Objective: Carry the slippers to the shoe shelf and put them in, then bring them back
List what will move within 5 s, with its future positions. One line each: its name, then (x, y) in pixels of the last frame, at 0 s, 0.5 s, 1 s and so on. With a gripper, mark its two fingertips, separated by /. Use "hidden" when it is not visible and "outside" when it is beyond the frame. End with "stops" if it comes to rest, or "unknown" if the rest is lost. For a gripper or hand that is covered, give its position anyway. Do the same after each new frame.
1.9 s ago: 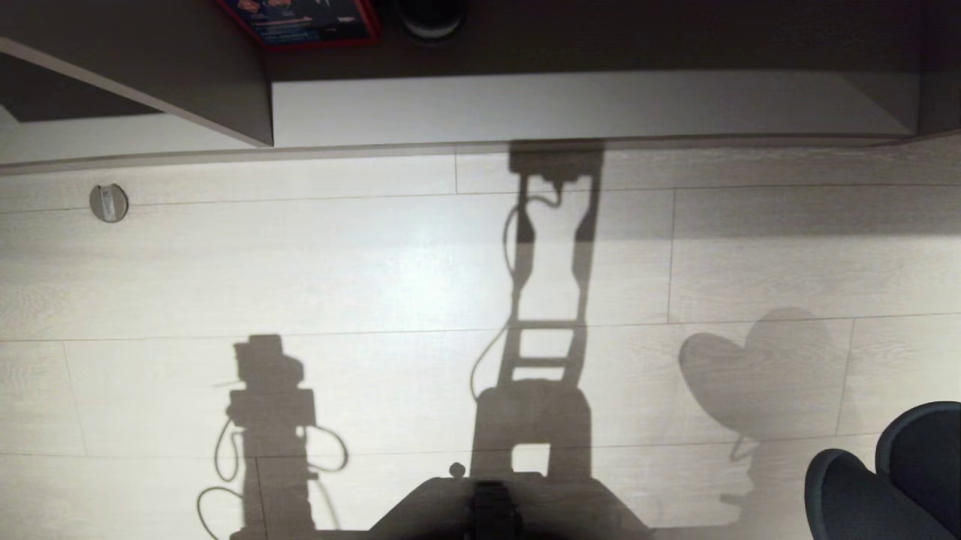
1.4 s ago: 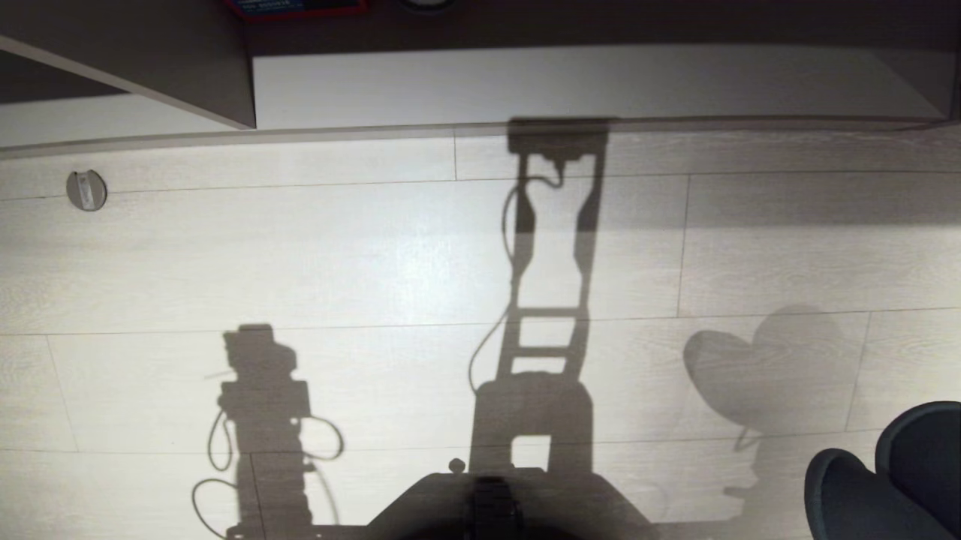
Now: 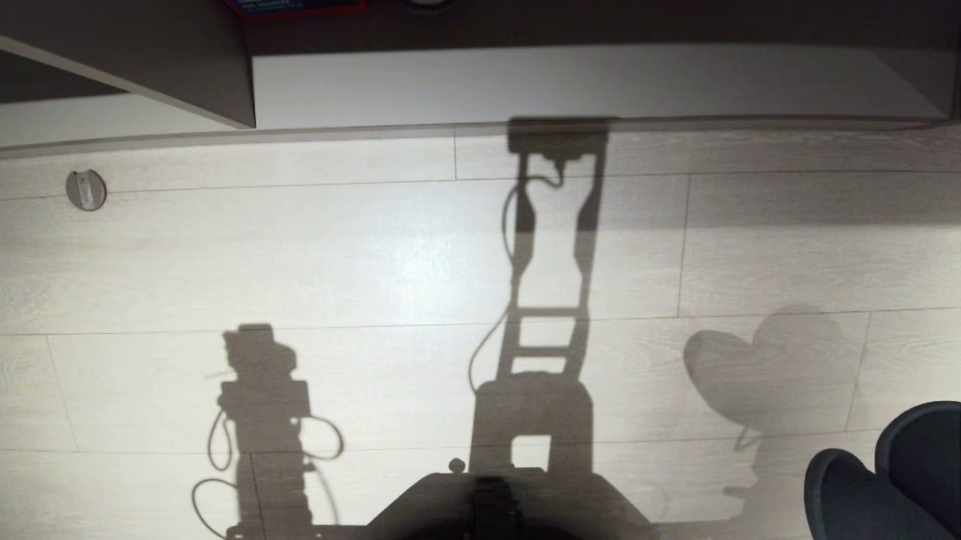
pair of dark blue slippers: (901, 484) (924, 479) (945, 411) (919, 312) (888, 253) (870, 200) (857, 154) (844, 115) (834, 84) (831, 71) (833, 60)
robot's right gripper: outside outside outside outside (899, 256)/(902, 256) (878, 183)/(880, 183) (860, 126)/(863, 126) (846, 63)/(849, 63) (828, 48)/(830, 48) (813, 42)/(816, 42) (824, 28)/(826, 28)

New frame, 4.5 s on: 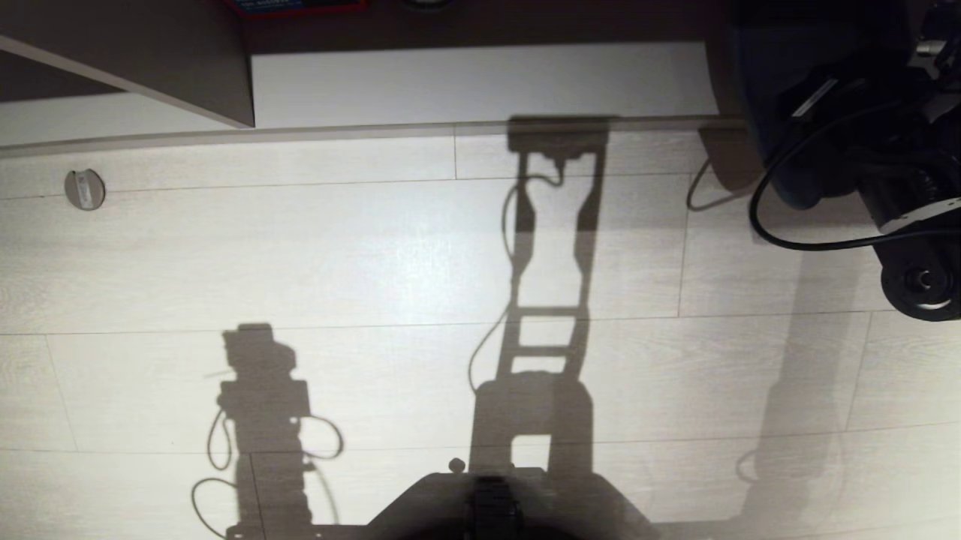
pair of dark blue slippers: (830, 72) (833, 61) (832, 57) (813, 54) stops
robot's right gripper: (813, 43)/(816, 43) (822, 29)/(825, 30) (832, 19)/(834, 19) (816, 19)/(850, 24) (798, 19)/(866, 28) (803, 14)/(887, 26) (805, 22)/(896, 33) (808, 36)/(901, 44) (832, 29)/(929, 36) (818, 90)/(893, 79) (872, 127)/(875, 126)

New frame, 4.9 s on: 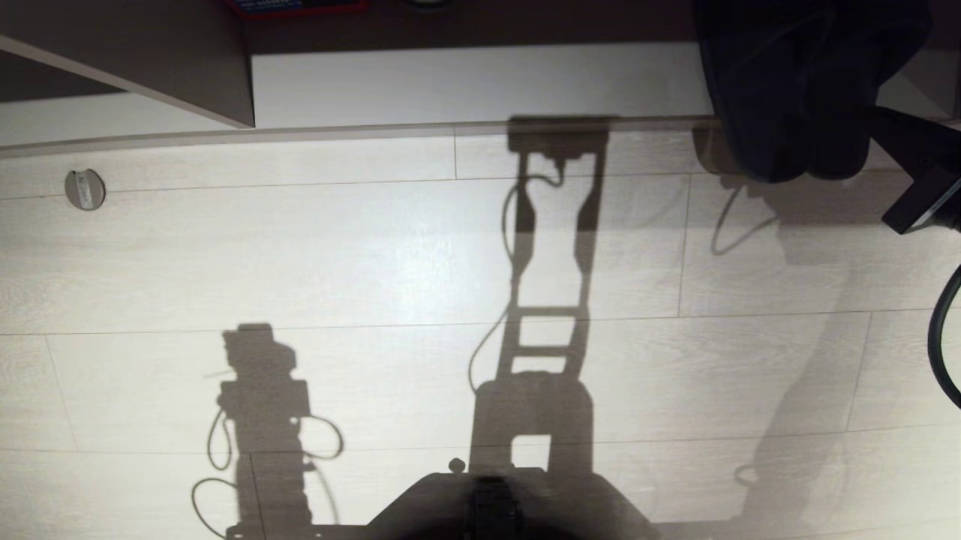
robot's right gripper: (865, 122)/(869, 121) (920, 208)/(923, 208) outside outside outside outside outside outside outside (887, 296)/(890, 296) (878, 239)/(881, 239)

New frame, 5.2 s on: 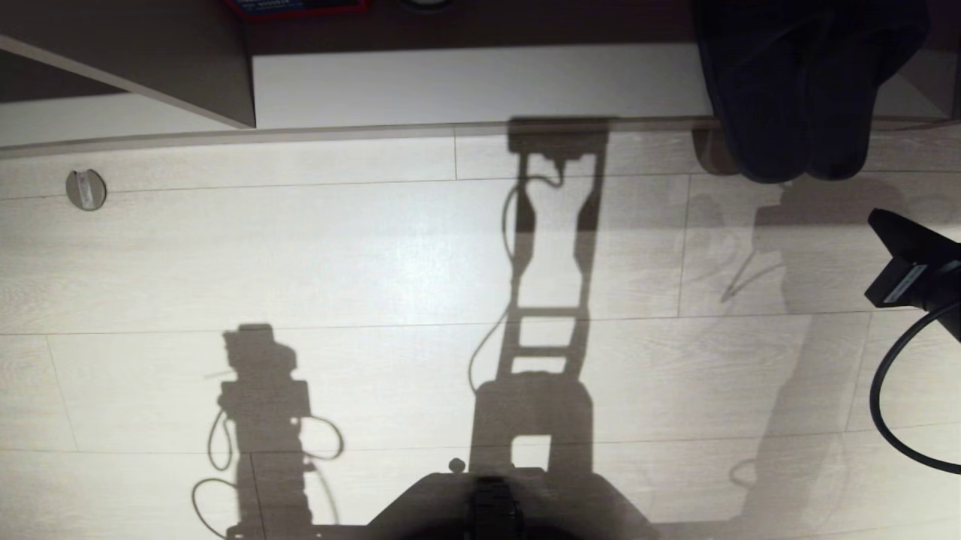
robot's right gripper: (879, 223)/(882, 223) (878, 181)/(881, 181) (841, 162)/(885, 160) (816, 129)/(893, 126) (805, 85)/(894, 84) (801, 48)/(894, 50) (785, 48)/(876, 49) (788, 24)/(880, 26) (783, 16)/(875, 19) (779, 8)/(870, 11) outside/(873, 3)

